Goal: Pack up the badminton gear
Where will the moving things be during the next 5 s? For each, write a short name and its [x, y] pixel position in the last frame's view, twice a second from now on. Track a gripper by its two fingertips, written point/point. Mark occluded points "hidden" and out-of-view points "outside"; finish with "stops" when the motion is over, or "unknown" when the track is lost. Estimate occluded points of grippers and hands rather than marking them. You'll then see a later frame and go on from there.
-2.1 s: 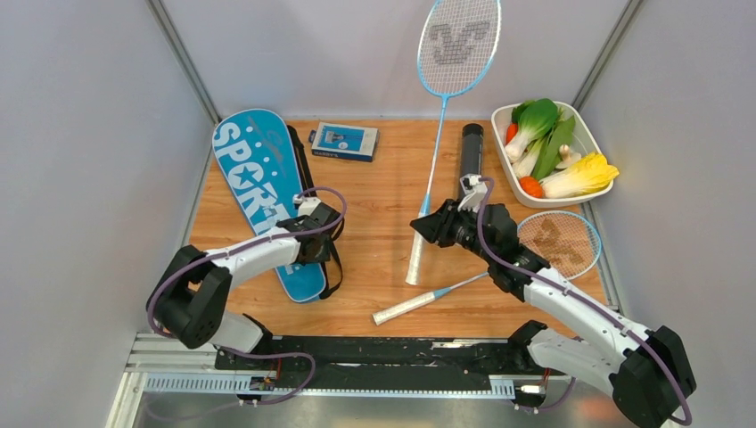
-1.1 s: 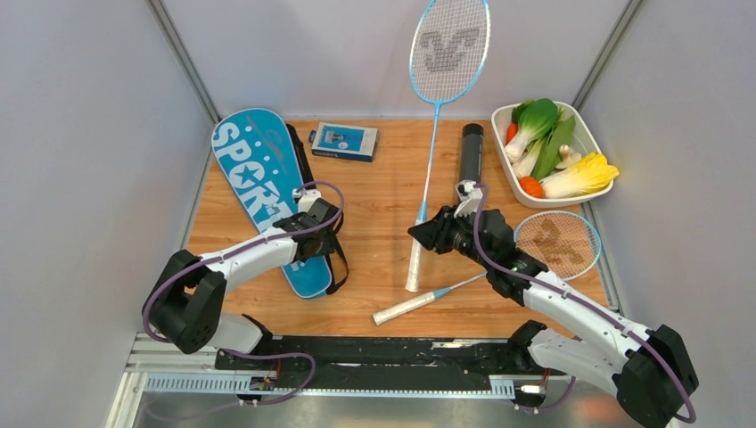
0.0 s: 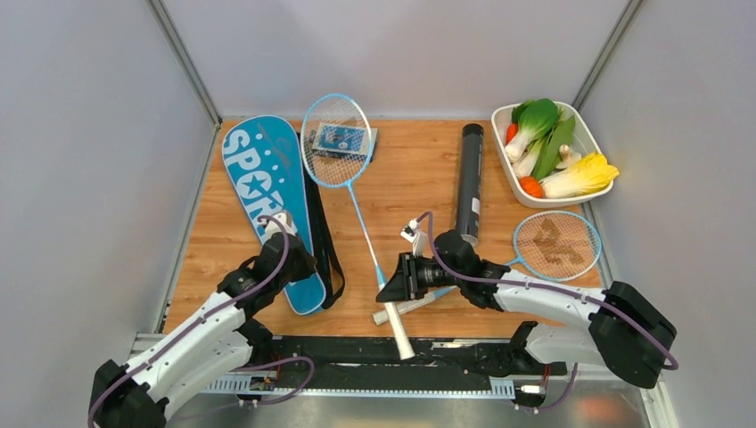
blue badminton racket: [363, 225] [370, 244] [380, 237] [362, 259] [334, 266] [312, 239] [313, 232] [306, 219] stops
robot's left gripper: [314, 259]/[314, 259] [310, 253]/[310, 253] [307, 254]/[307, 254] [311, 255]/[311, 255] [322, 259]/[322, 259] [325, 266]/[325, 266] [325, 272]/[325, 272] stops
robot's right gripper: [377, 298]/[380, 297] [378, 314]/[381, 315] [389, 295]/[391, 297] [384, 318]/[386, 320] [359, 314]/[361, 316] [337, 287]/[339, 289] [339, 281]/[342, 283] [325, 266]/[328, 268] [320, 258]/[326, 261] [333, 272]/[343, 275] [339, 272]/[343, 274]

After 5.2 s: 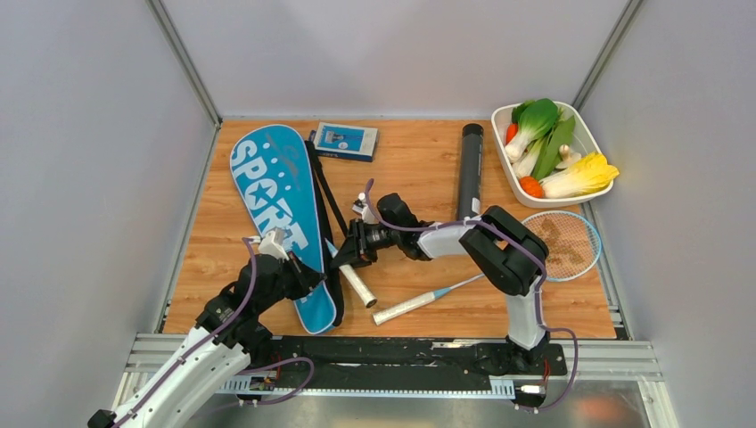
robot's left gripper: [324, 275]/[324, 275] [329, 273]/[329, 273] [325, 268]/[325, 268] [325, 267]/[325, 267] [321, 274]/[321, 274] [313, 277]/[313, 277] [292, 266]/[313, 255] [324, 274]/[344, 275] [359, 293]/[378, 307] [379, 299]/[396, 318] [393, 313]/[400, 321]
robot's right gripper: [332, 264]/[336, 266] [317, 252]/[321, 255] [310, 251]/[315, 254] [307, 256]/[312, 259] [322, 252]/[335, 256] [351, 253]/[366, 261] [405, 274]/[422, 286] [402, 253]/[422, 258] [427, 227]/[445, 230] [458, 223]/[474, 227] [456, 235]/[472, 239]

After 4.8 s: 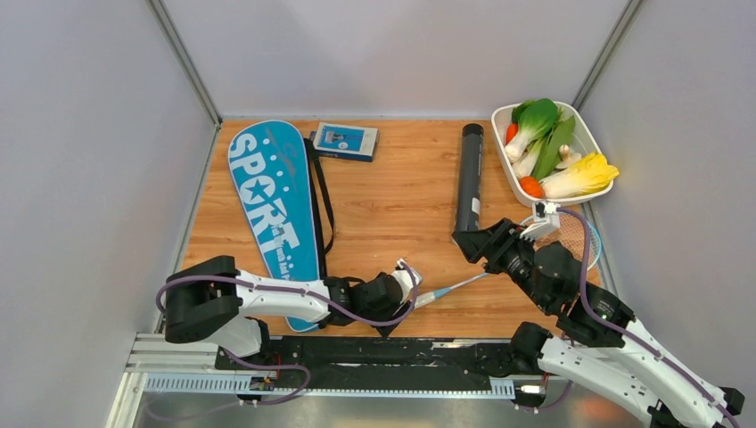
blue badminton racket: [490, 271] [486, 273] [477, 270] [476, 265] [478, 263] [479, 262] [472, 259] [457, 233] [414, 217] [372, 201] [364, 212]
robot's left gripper: [383, 306]/[397, 324] [396, 329]/[397, 330] [382, 311]/[385, 315] [381, 313]/[385, 317] [384, 312]/[388, 316] [386, 311]/[390, 314] [369, 290]/[383, 302] [324, 254]/[350, 265] [300, 233]/[332, 237] [272, 249]/[299, 245] [287, 248]/[311, 246]
robot's right gripper: [453, 234]/[470, 238] [455, 236]/[470, 240] [428, 263]/[442, 272] [404, 299]/[418, 312] [410, 295]/[421, 309] [416, 291]/[419, 296] [407, 293]/[410, 298] [398, 279]/[402, 282] [405, 237]/[410, 238] [383, 266]/[387, 265] [383, 278]/[386, 276]

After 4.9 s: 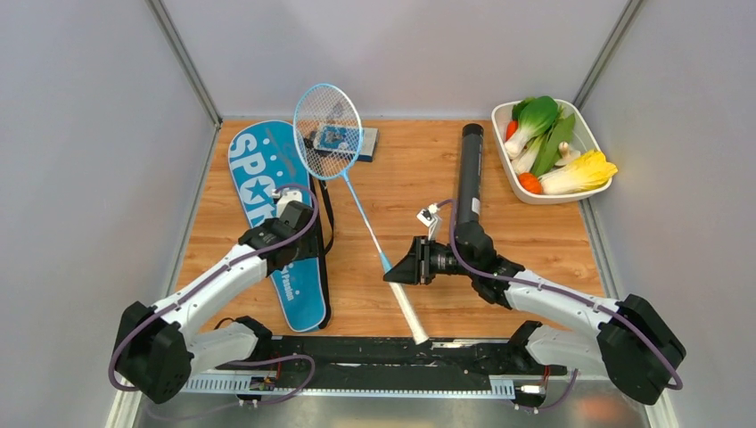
blue badminton racket: [363, 212] [373, 218] [376, 232] [376, 250] [353, 267] [340, 265] [339, 273] [348, 284] [355, 294] stops
blue racket bag: [278, 216] [278, 216] [279, 217] [281, 218] [278, 222] [271, 232] [271, 237] [279, 239] stops
robot's left gripper: [284, 249]/[308, 246] [306, 251]/[327, 249] [312, 251]/[312, 251] [305, 243]/[305, 243] [305, 248]/[305, 248] [311, 253]/[311, 253] [317, 256]/[317, 256] [333, 258]/[333, 258] [301, 240]/[325, 238] stops
robot's right gripper: [384, 277]/[386, 276] [389, 280]/[392, 280] [395, 287]/[398, 287] [388, 301]/[391, 302] [365, 314]/[367, 315] [330, 292]/[332, 294] [353, 337]/[355, 337] [368, 344]/[371, 344] [376, 346]/[379, 346] [372, 347]/[374, 347] [370, 349]/[373, 349]

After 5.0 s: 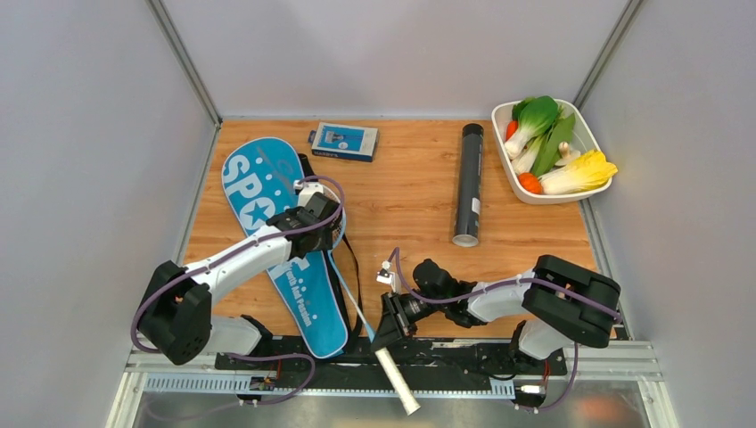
blue badminton racket: [352, 296] [352, 296] [350, 294] [348, 296] [340, 290] [325, 268] [318, 251] [317, 245] [318, 242] [318, 245] hidden
blue racket bag: [283, 240] [283, 240] [281, 240] [284, 243] [289, 244] [298, 247] stops
robot's left gripper: [300, 241]/[322, 240] [305, 239]/[324, 237] [317, 237]/[317, 237] [313, 235]/[313, 235] [318, 241]/[318, 241] [328, 243]/[328, 243] stops
robot's right gripper: [370, 349]/[373, 349] [370, 349]/[372, 349] [369, 347]/[372, 347] [367, 347]/[369, 348] [365, 358]/[368, 358] [338, 322]/[340, 322] [323, 293]/[326, 294] [323, 291]/[326, 292] [328, 287]/[330, 288] [335, 286]/[337, 286] [327, 289]/[330, 290]

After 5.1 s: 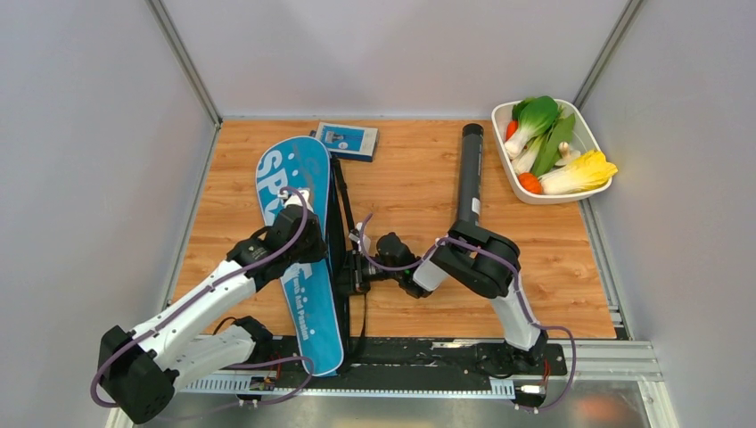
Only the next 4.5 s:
blue racket bag: [302, 248] [302, 248] [303, 248] [304, 248] [304, 248] [304, 248] [304, 248] [315, 244] [332, 234] [349, 222]
robot's left gripper: [326, 247]/[326, 247] [324, 252]/[332, 251] [297, 245]/[321, 240] [293, 258]/[318, 250] [291, 260]/[317, 250] [292, 259]/[317, 249] [288, 256]/[313, 246] [265, 189]/[294, 175] [250, 143]/[281, 124] [232, 138]/[257, 114]
robot's right gripper: [325, 291]/[328, 292] [337, 287]/[343, 290] [340, 260]/[356, 262] [330, 240]/[349, 240] [334, 236]/[348, 238] [334, 234]/[348, 236] [325, 234]/[340, 235] [337, 228]/[337, 228] [346, 212]/[346, 212] [350, 204]/[350, 204]

